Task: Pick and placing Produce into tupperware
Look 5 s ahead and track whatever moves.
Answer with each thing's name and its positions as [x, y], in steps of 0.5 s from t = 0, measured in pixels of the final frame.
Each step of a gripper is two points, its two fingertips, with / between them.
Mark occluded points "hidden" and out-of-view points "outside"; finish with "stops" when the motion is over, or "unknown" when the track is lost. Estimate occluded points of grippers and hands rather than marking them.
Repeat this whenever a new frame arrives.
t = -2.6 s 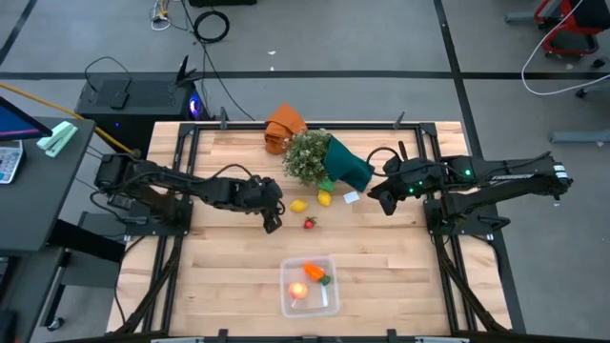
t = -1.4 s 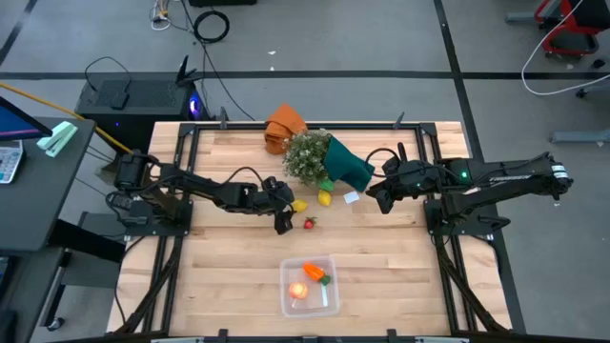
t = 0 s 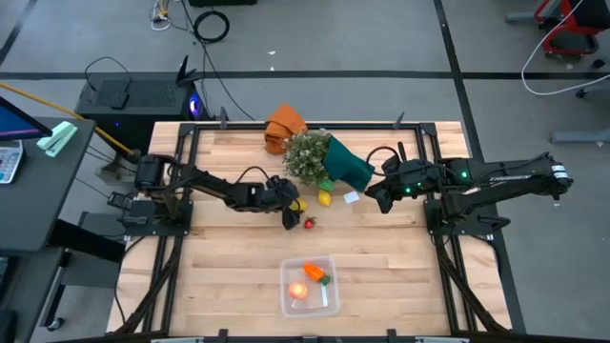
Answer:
yellow lemon: [298, 206] [298, 206] [298, 206] [298, 206] [298, 206] [299, 206] [302, 210] [307, 218] [313, 226] [312, 246] [311, 265]
robot's left gripper: [293, 192]/[303, 211] [296, 197]/[304, 216] [296, 198]/[303, 216] [296, 198]/[304, 216] [296, 199]/[303, 214] [297, 202]/[302, 212] [297, 202]/[303, 212] [304, 207]/[309, 217] [311, 222]/[315, 233] [318, 238]/[319, 252] [312, 261]/[311, 275]

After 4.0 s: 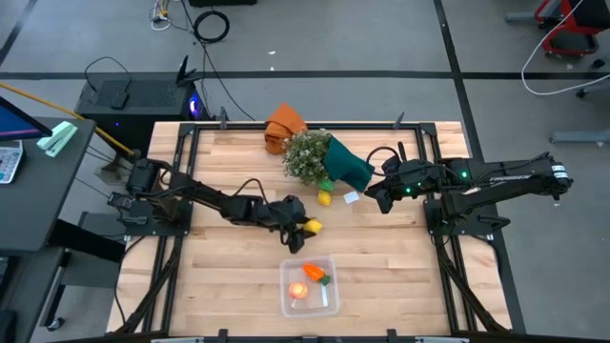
yellow lemon: [313, 226] [312, 246] [311, 265] [308, 272] [307, 274] [309, 278] [311, 282] [311, 283] [309, 282] stops
robot's left gripper: [311, 222]/[315, 233] [318, 238]/[319, 252] [312, 261]/[311, 275] [308, 265]/[307, 280] [308, 267]/[306, 282] [312, 272]/[308, 287] [314, 274]/[310, 289] [311, 272]/[307, 289] [317, 273]/[312, 290] [320, 244]/[320, 260] [327, 224]/[329, 236]
robot's right gripper: [364, 193]/[367, 190] [364, 194]/[367, 191] [365, 196]/[367, 193] [365, 198]/[367, 195] [365, 198]/[367, 195] [365, 198]/[367, 195] [366, 199]/[368, 195] [366, 199]/[368, 195] [366, 199]/[368, 196] [367, 200]/[368, 197] [378, 199]/[380, 196]

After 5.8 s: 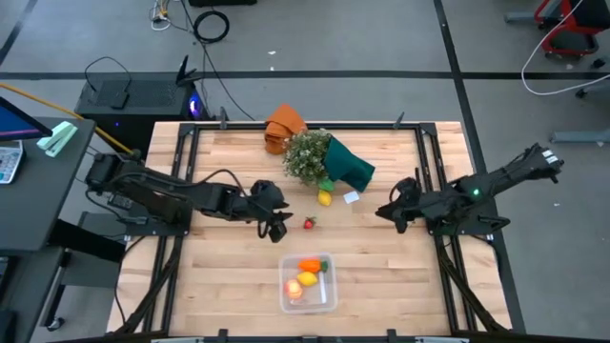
yellow lemon: [324, 197] [324, 197] [324, 197] [324, 197] [324, 199] [323, 200] [321, 201] [315, 204] [307, 208] [301, 211] [299, 211]
robot's right gripper: [375, 213]/[377, 210] [355, 222]/[357, 218] [344, 207]/[348, 202] [335, 197]/[343, 189] [328, 191]/[337, 183] [328, 193]/[338, 184] [328, 193]/[339, 185] [322, 190]/[333, 182] [313, 192]/[324, 185] [315, 191]/[323, 186] [316, 192]/[320, 189]

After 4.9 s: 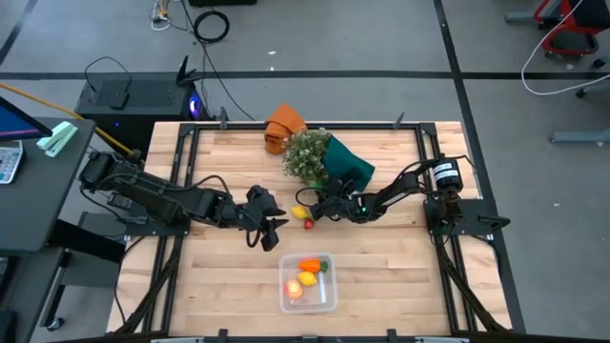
yellow lemon: [299, 212] [300, 207] [304, 202] [302, 197] [299, 191] [298, 201] [297, 211] [301, 216] stops
green bell pepper: [317, 185] [314, 187] [314, 188] [313, 189] [312, 191] [313, 194] [315, 198] [315, 209] [318, 237] [327, 274] [317, 291]
robot's right gripper: [316, 192]/[320, 188] [316, 196]/[318, 194] [313, 199]/[319, 194] [311, 199]/[322, 190] [307, 192]/[320, 182] [310, 190]/[320, 184] [310, 194]/[318, 189] [306, 203]/[313, 196] [309, 240]/[312, 230] [326, 286]/[325, 275] [309, 299]/[307, 285]

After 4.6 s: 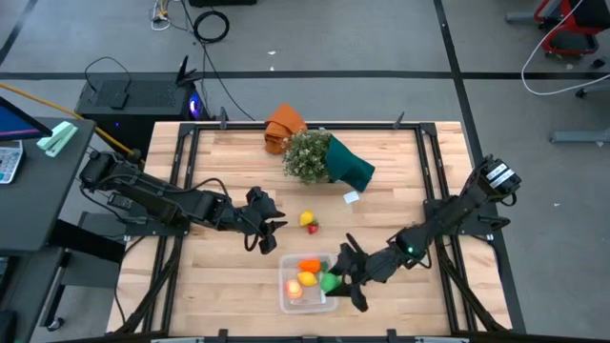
green bell pepper: [330, 282] [313, 294] hidden hidden hidden hidden hidden hidden hidden hidden [316, 298]
robot's left gripper: [285, 215]/[287, 222] [280, 228]/[282, 234] [268, 234]/[270, 241] stops
robot's right gripper: [325, 292]/[324, 280] [303, 301]/[302, 286] [302, 304]/[301, 290] [307, 293]/[307, 281] [311, 298]/[311, 286] [311, 297]/[311, 285] [312, 298]/[311, 284] [314, 297]/[314, 284] [312, 299]/[312, 283] [315, 288]/[314, 272] [330, 237]/[335, 223]

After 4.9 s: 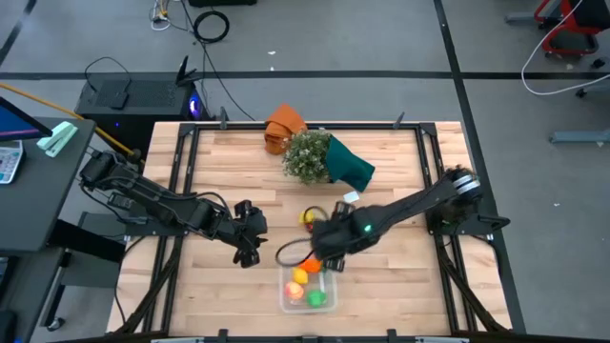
red strawberry: [313, 227] [313, 227] [313, 227] [313, 227] [313, 227] hidden hidden hidden hidden [333, 256] [334, 275]
robot's right gripper: [327, 245]/[330, 230] [330, 231]/[336, 220] [318, 229]/[325, 217] [314, 229]/[321, 217] [309, 231]/[317, 220] [304, 235]/[311, 224] [307, 234]/[311, 227] [308, 234]/[311, 229] [313, 228]/[316, 223] [320, 238]/[322, 232] [336, 287]/[335, 280]

